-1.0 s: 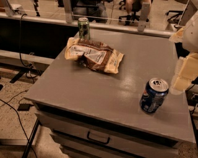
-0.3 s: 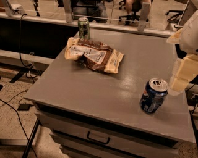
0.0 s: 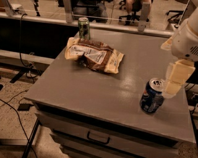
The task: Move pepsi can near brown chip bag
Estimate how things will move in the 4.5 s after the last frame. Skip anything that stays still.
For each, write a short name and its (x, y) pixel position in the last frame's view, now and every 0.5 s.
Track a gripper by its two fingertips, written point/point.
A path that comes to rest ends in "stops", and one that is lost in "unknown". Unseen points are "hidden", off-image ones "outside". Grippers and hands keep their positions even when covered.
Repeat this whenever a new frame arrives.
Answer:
blue pepsi can: (154, 96) (152, 92) (151, 88) (152, 82) (154, 75) (156, 64) (146, 53) (137, 49) (135, 51) (134, 56)
robot gripper: (167, 96)/(162, 48) (160, 95)/(156, 59) (156, 91)/(154, 66) (156, 85)/(154, 67) (158, 78)/(157, 60) (159, 66)/(159, 50) (149, 55)/(149, 40) (139, 51)/(139, 37) (137, 52)/(137, 38) (136, 62)/(138, 42)

